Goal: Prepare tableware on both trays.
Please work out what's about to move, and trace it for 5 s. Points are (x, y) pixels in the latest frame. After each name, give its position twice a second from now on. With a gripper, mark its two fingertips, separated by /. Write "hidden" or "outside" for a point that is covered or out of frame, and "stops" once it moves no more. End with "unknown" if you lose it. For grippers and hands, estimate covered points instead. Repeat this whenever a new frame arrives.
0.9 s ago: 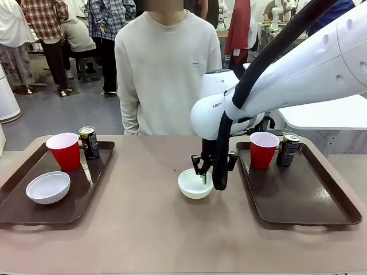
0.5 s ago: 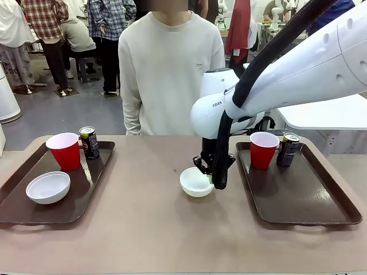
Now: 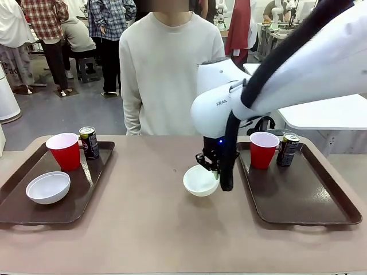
white plastic bowl: (201, 180) (238, 186) (247, 188) (255, 188) (273, 185) (283, 185) (281, 187) (287, 188) stops
robot's right gripper: (218, 178)/(216, 178) (254, 182)/(253, 182) (278, 184)/(276, 184) (276, 187)/(274, 187) (308, 185)/(307, 185) (300, 184)/(298, 184) (300, 183)/(296, 183) (306, 180)/(289, 180) (327, 178)/(293, 178) (327, 176)/(291, 179) (319, 173)/(288, 175)

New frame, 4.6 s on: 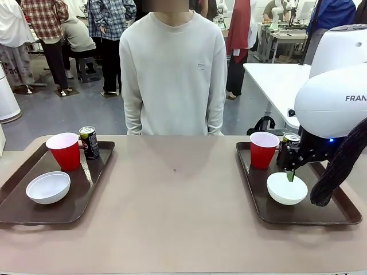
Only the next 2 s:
robot's right gripper: (328, 177)/(292, 179) (319, 170)/(292, 170) (348, 173)/(362, 165) (366, 158)/outside (365, 158)/outside

